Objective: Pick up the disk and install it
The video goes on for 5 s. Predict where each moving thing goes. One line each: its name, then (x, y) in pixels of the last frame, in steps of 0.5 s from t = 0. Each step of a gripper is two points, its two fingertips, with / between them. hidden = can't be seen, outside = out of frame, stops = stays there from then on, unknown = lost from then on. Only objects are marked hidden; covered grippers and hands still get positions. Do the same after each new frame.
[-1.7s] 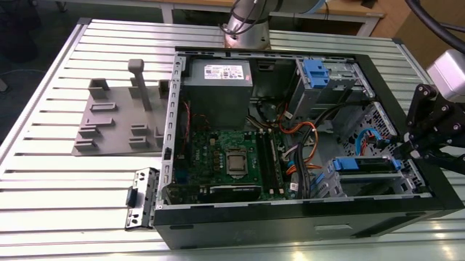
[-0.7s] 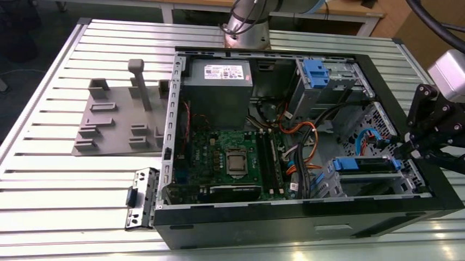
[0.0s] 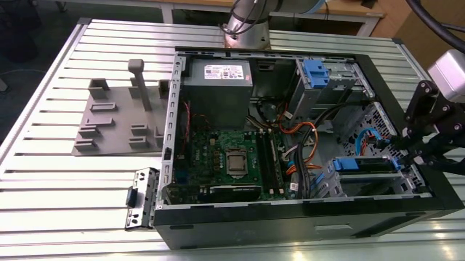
gripper: (400, 151)/(403, 159) (398, 145)/(407, 164) (395, 140)/(404, 159) (392, 132)/(400, 150) (392, 130)/(401, 147) (395, 131)/(403, 148) (396, 133)/(405, 150) (394, 136)/(402, 153) (394, 136)/(402, 153) (394, 138)/(401, 151) (396, 143)/(398, 146)

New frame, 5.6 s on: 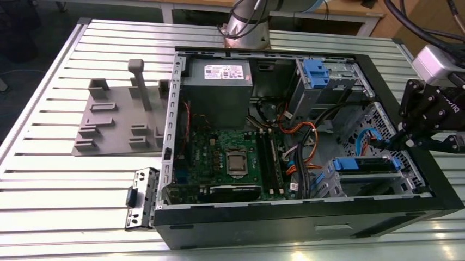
gripper: (396, 143)/(398, 146) (394, 144)/(396, 148) (393, 148)/(395, 152) (392, 151)/(394, 154) (391, 153)/(393, 156) (390, 154)/(392, 157) (388, 154)/(390, 158) (387, 155)/(389, 158) stops

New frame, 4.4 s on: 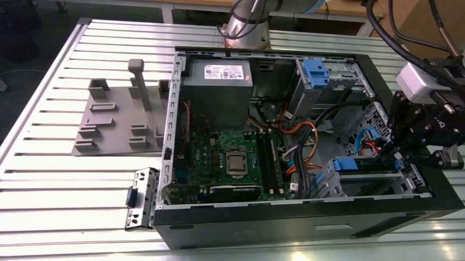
gripper: (385, 154)/(386, 158) (384, 155)/(386, 159) (383, 156)/(384, 160) (381, 157)/(383, 161) (381, 157)/(383, 161) (380, 155)/(384, 163) (385, 151)/(389, 159) (385, 150)/(388, 157) (391, 154)/(391, 154) (397, 150)/(397, 150) (399, 148)/(399, 148)

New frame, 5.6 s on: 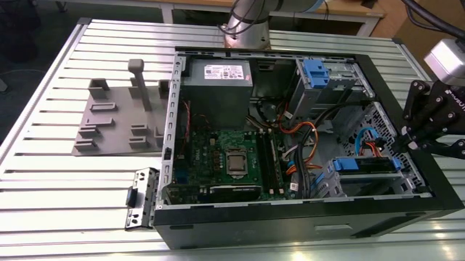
gripper: (399, 148)/(399, 148) (398, 146)/(400, 150) (396, 141)/(403, 155) (394, 139)/(403, 157) (388, 137)/(397, 154) (388, 135)/(397, 153) (390, 133)/(399, 151) (388, 134)/(397, 152) (385, 138)/(393, 155) (382, 141)/(390, 158) (381, 142)/(390, 159)

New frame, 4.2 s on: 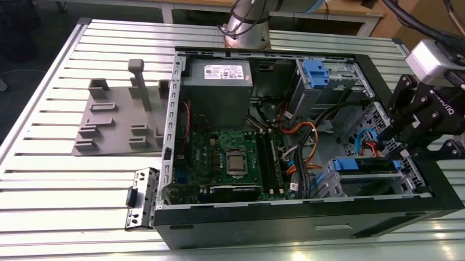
gripper: (384, 139)/(392, 157) (381, 142)/(390, 159) (381, 142)/(390, 159) (383, 146)/(387, 156) (384, 149)/(386, 152) (383, 149)/(385, 152) (378, 150)/(379, 153) (376, 146)/(377, 150) (376, 150)/(378, 153) stops

